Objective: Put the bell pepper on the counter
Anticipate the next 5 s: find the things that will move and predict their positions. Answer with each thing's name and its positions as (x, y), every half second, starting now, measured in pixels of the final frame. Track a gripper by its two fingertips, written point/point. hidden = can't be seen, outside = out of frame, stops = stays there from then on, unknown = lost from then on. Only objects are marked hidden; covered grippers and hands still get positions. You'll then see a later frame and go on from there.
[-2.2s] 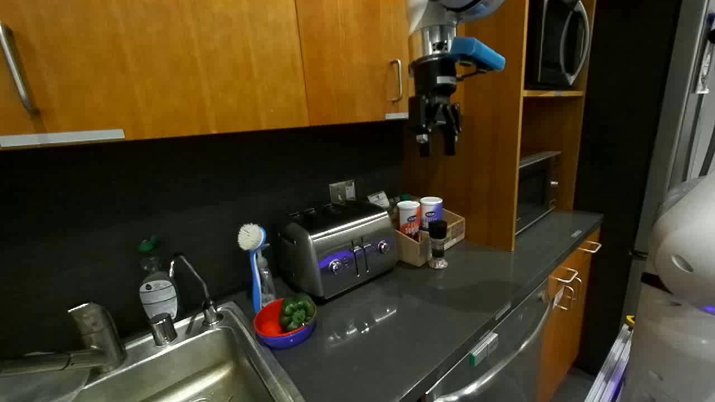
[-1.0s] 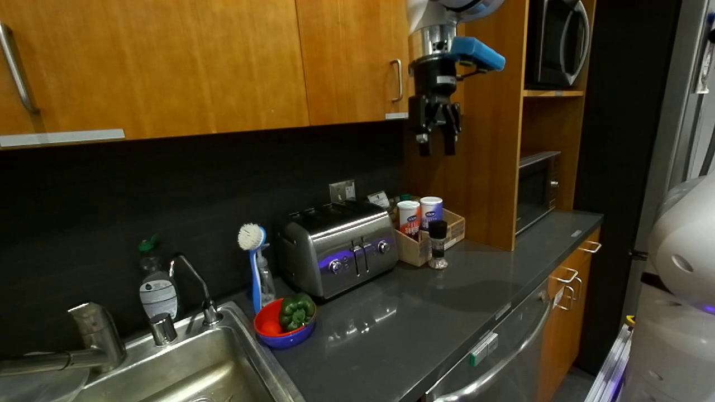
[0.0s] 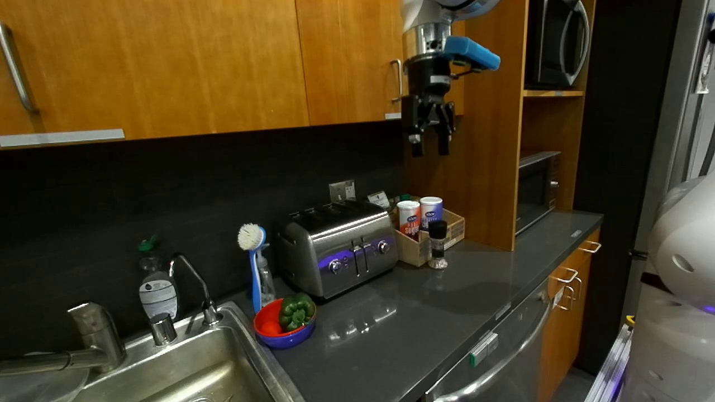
gripper: (443, 155)/(420, 157) (424, 186)/(394, 192) (440, 227)/(408, 236) (450, 239)/(418, 247) (430, 248)/(398, 251) (416, 260)/(384, 264) (395, 287)/(363, 299) (368, 297)/(336, 317) (348, 295)/(315, 316) (339, 290)/(304, 307) (333, 300)/(297, 315)

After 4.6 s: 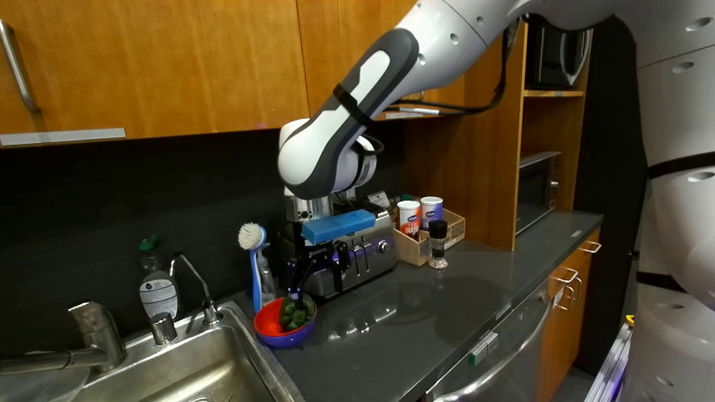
gripper: (338, 291)/(303, 307) (330, 301)/(293, 316) (315, 294)/(277, 305) (318, 292)/(282, 304) (318, 291)/(282, 303) (321, 292)/(285, 303) (320, 297)/(284, 310) (314, 297)/(277, 310) (313, 296)/(277, 308) (313, 298)/(281, 309) (313, 296)/(286, 305)

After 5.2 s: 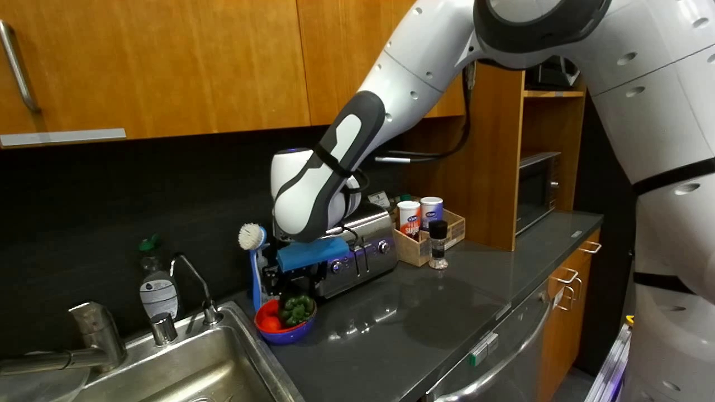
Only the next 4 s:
green bell pepper: (296, 309) (280, 296) (304, 285) (346, 293) (362, 290) stops
gripper: (312, 295)/(284, 303) (298, 281)/(268, 289) (317, 262)/(290, 268) (355, 254)/(329, 261) (381, 252)/(353, 260) (387, 251)/(355, 261) stops

